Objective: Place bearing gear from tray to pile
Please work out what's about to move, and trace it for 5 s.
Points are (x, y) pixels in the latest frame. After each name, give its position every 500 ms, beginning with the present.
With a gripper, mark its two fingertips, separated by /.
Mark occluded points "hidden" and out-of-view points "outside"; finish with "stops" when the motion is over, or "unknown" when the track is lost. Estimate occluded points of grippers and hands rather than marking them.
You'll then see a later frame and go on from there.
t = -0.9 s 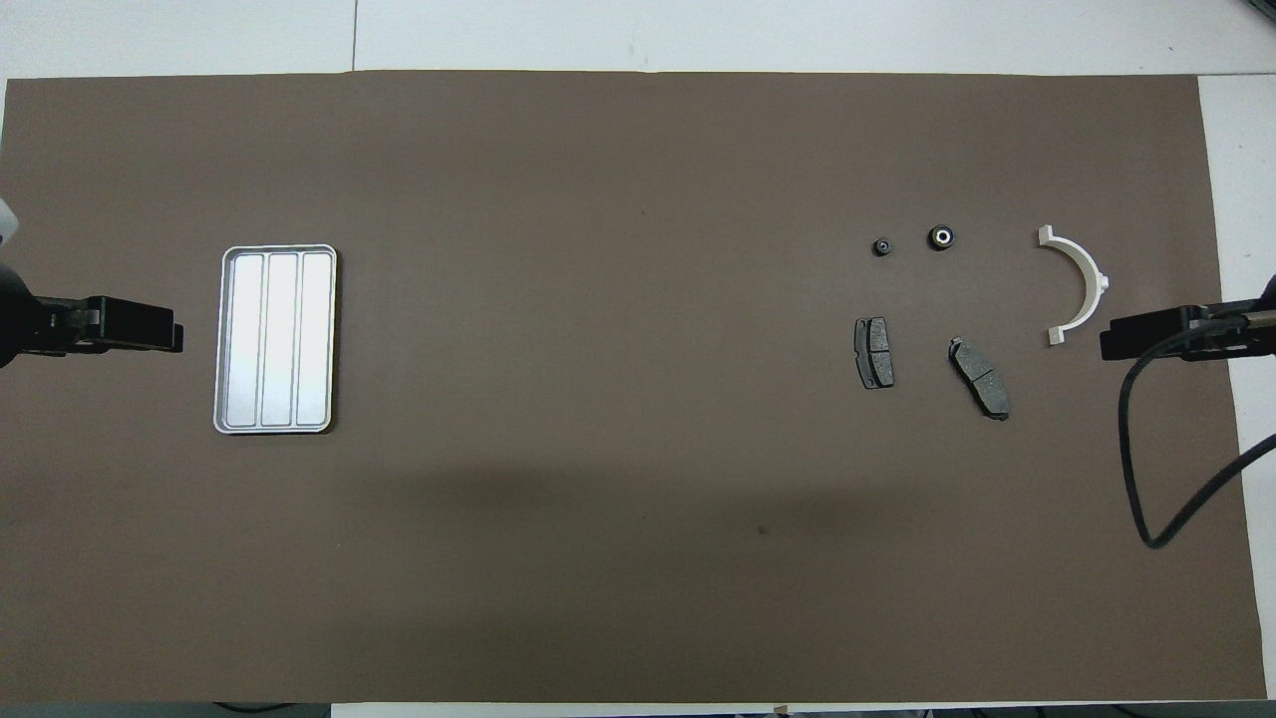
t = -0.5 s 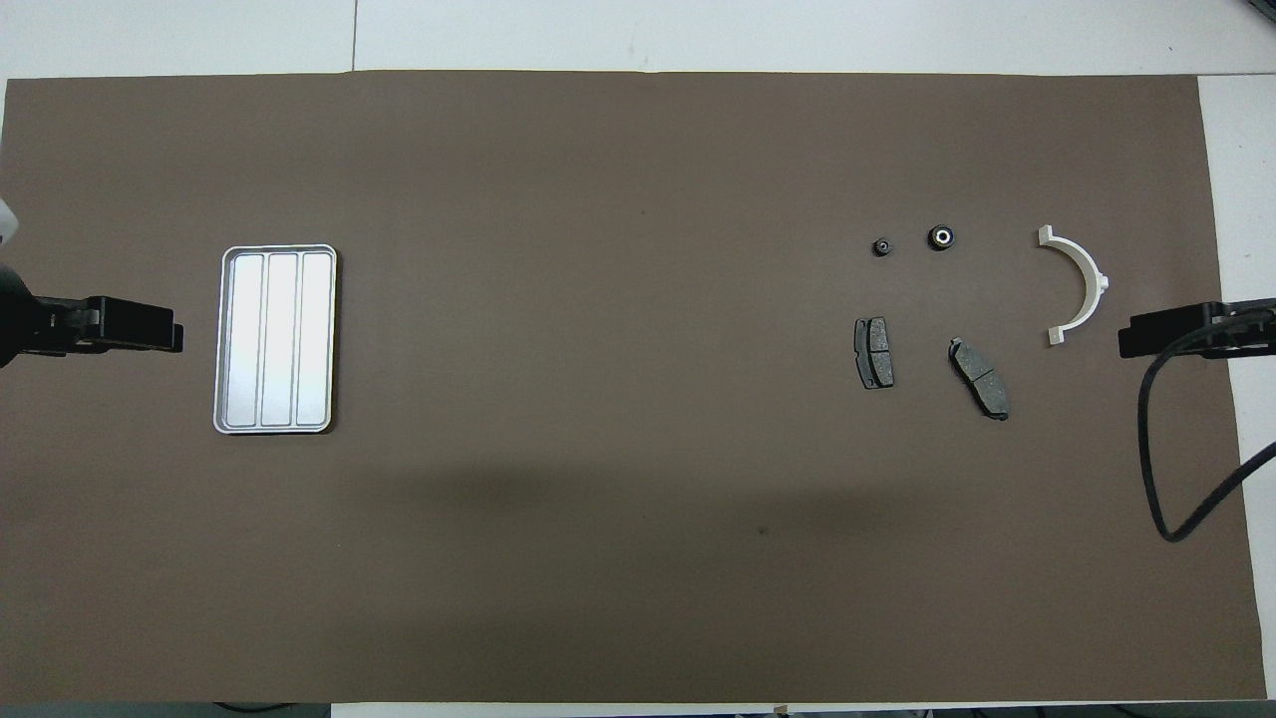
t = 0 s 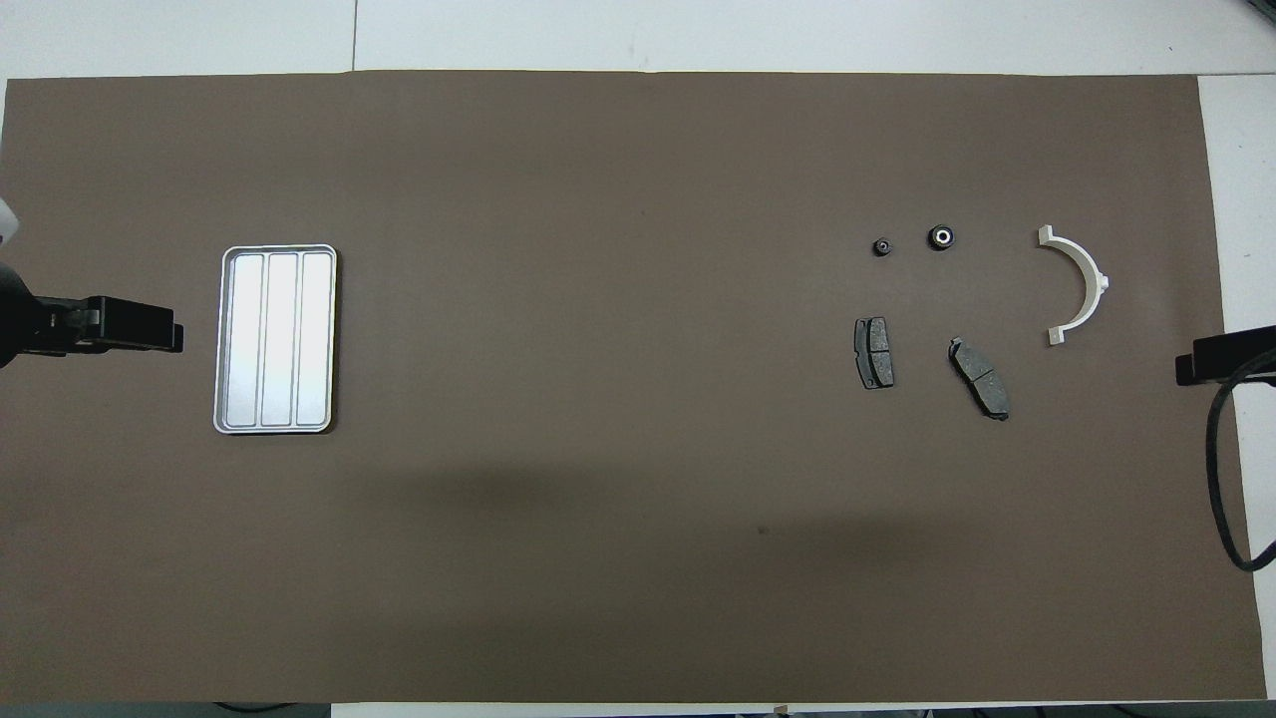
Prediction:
robot's right gripper: outside/(1187, 371) outside/(1212, 356) outside/(1185, 286) (1270, 290)/(1159, 284) outside/(1170, 284) (1255, 288)/(1145, 285) (1219, 291)/(1110, 293) (1196, 290)/(1087, 295) (1194, 290)/(1085, 296) (1196, 321)/(1087, 327) (1196, 332)/(1087, 338)

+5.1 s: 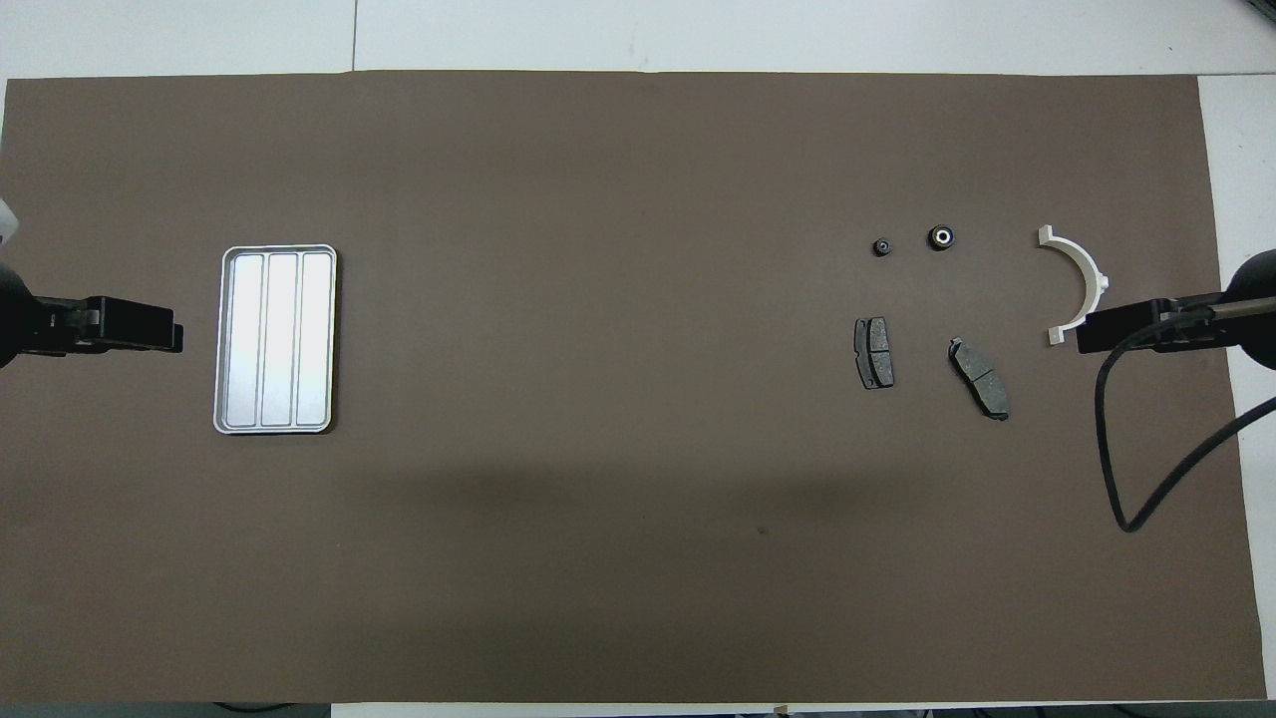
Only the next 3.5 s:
robot's right gripper: (1196, 332)/(1087, 339) (1217, 330)/(1103, 337) stops

